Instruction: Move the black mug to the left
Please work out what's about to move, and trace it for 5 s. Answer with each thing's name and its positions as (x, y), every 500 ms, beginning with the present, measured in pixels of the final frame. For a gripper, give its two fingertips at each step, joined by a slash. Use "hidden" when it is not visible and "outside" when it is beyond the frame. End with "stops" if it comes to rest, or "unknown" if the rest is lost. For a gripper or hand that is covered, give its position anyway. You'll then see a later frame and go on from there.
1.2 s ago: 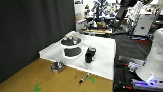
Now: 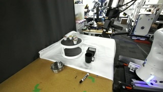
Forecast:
gripper: (106, 32)/(103, 34) (98, 40)/(95, 43) (97, 46)/(94, 50) (97, 48)/(94, 52) (96, 49)/(93, 53) (96, 53)/(93, 57) (95, 56)/(93, 60) (93, 58)/(92, 60) (92, 59)/(92, 60) (93, 58)/(93, 59) (94, 57)/(94, 58)

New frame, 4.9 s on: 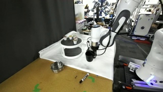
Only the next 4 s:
black mug: (90, 56) (88, 57) (86, 58) (82, 61) (79, 66) (77, 69) stops
gripper: (94, 57)/(94, 58) (92, 58)/(93, 59) (90, 58)/(90, 59) (85, 60)/(85, 61) (82, 63)/(83, 64) (80, 67)/(81, 68) (79, 66)/(80, 67) (81, 64)/(84, 66) (81, 62)/(86, 66)

